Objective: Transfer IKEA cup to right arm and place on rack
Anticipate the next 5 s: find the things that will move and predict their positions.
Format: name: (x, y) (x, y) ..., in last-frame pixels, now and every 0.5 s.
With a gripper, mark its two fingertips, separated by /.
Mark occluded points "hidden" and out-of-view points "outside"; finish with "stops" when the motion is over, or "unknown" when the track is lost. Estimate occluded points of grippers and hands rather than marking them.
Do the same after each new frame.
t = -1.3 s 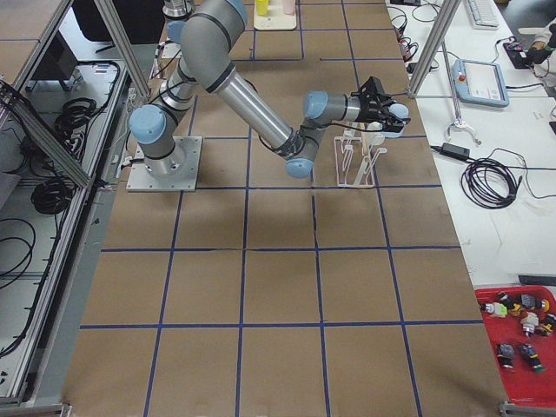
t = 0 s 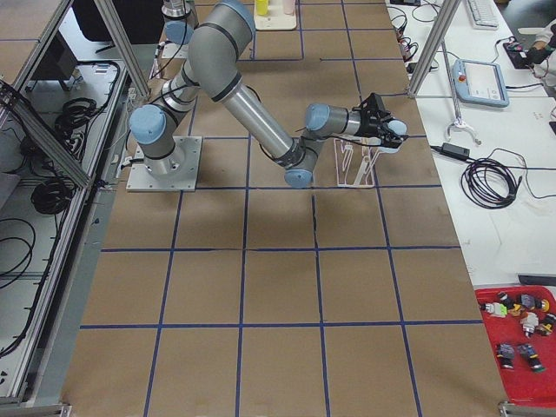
light blue cup: (393, 136) (387, 146) (381, 156) stops
robot's right gripper: (402, 130)/(406, 143) (399, 134)/(403, 147) (396, 130)/(402, 151) (399, 120)/(406, 140) (397, 102)/(403, 124) (376, 100)/(379, 120) (337, 85)/(340, 103) (293, 74)/(294, 93) (273, 61)/(274, 79) (279, 62)/(280, 80) (281, 61)/(283, 79)

